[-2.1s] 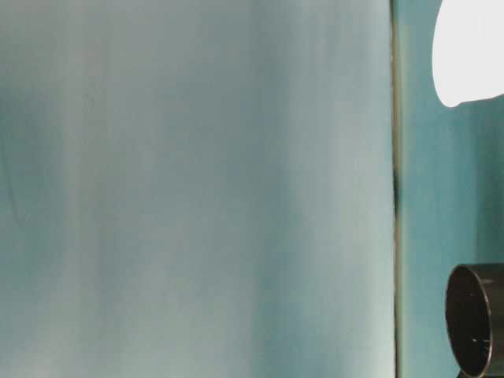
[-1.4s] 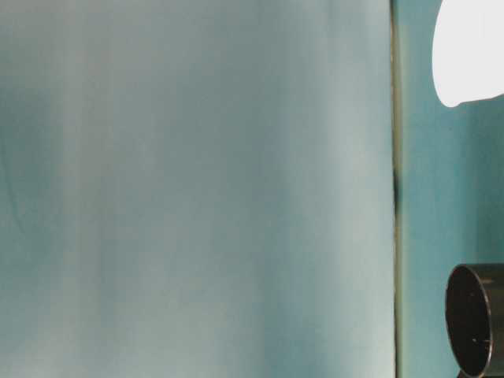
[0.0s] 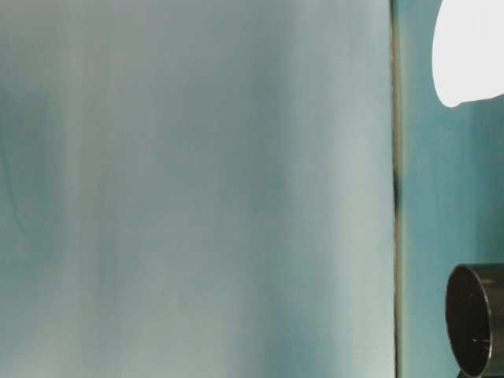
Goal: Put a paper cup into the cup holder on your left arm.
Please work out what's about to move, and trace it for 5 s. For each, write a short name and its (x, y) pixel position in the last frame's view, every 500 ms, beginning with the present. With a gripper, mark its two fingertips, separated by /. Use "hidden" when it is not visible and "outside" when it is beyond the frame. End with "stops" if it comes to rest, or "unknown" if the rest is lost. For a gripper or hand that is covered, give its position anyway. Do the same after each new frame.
black mug-shaped cup holder: (482, 319) (482, 319) (482, 319) (482, 319) (482, 319) (484, 321) (484, 322) (473, 258) (466, 198) (469, 182) (471, 166)
left gripper: outside outside outside outside outside outside outside (447, 309)/(457, 313) (446, 252)/(455, 256) (450, 236)/(459, 240) (454, 221)/(464, 225)

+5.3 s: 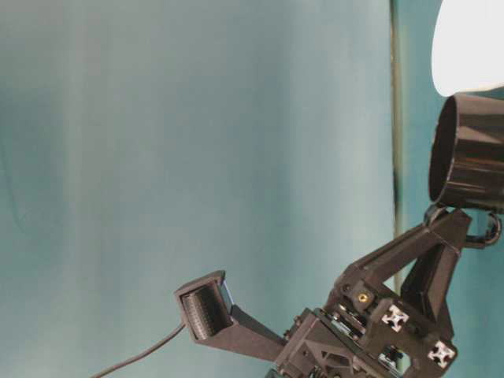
black mug-shaped cup holder: (472, 156) (477, 156) (481, 159) (481, 167) stops
left gripper: (457, 211)/(466, 215) (472, 215)/(484, 218) (485, 220)/(498, 223) (482, 228)/(499, 231) (481, 227)/(499, 230) (481, 229)/(500, 232) (465, 238)/(502, 243) (464, 246)/(502, 251) (420, 283)/(456, 296) (392, 306)/(426, 324) (390, 307)/(423, 324)
right gripper: outside outside outside outside outside outside outside outside outside (360, 24)/(346, 35) (393, 33)/(385, 35)

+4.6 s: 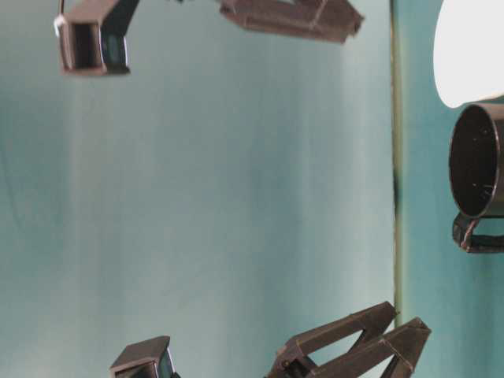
white paper cup: (474, 49) (474, 49) (474, 49) (474, 49) (474, 49) (475, 50) (425, 37) (350, 87) (343, 128) (377, 153) (435, 164)
right gripper: (360, 24)/(346, 35) (402, 35)/(395, 35) (467, 43)/(459, 41) (473, 51)/(466, 48) (465, 50)/(461, 49) (464, 46)/(461, 46) (391, 34)/(388, 34) (311, 81)/(309, 81) (305, 120)/(303, 119) (340, 145)/(338, 144) (400, 156)/(398, 156)

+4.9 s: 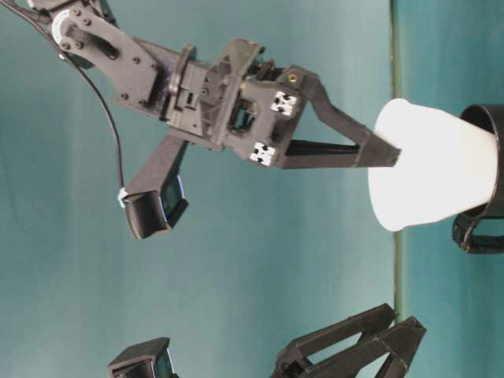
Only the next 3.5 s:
white paper cup: (433, 165) (447, 158) (450, 164) (457, 158) (459, 164) stops
right gripper: (398, 158)/(395, 157) (413, 150)/(410, 150) (415, 157)/(413, 156) (424, 146)/(421, 145) (424, 165)/(421, 153) (390, 143)/(389, 132) (356, 119)/(356, 109) (321, 95)/(323, 86)

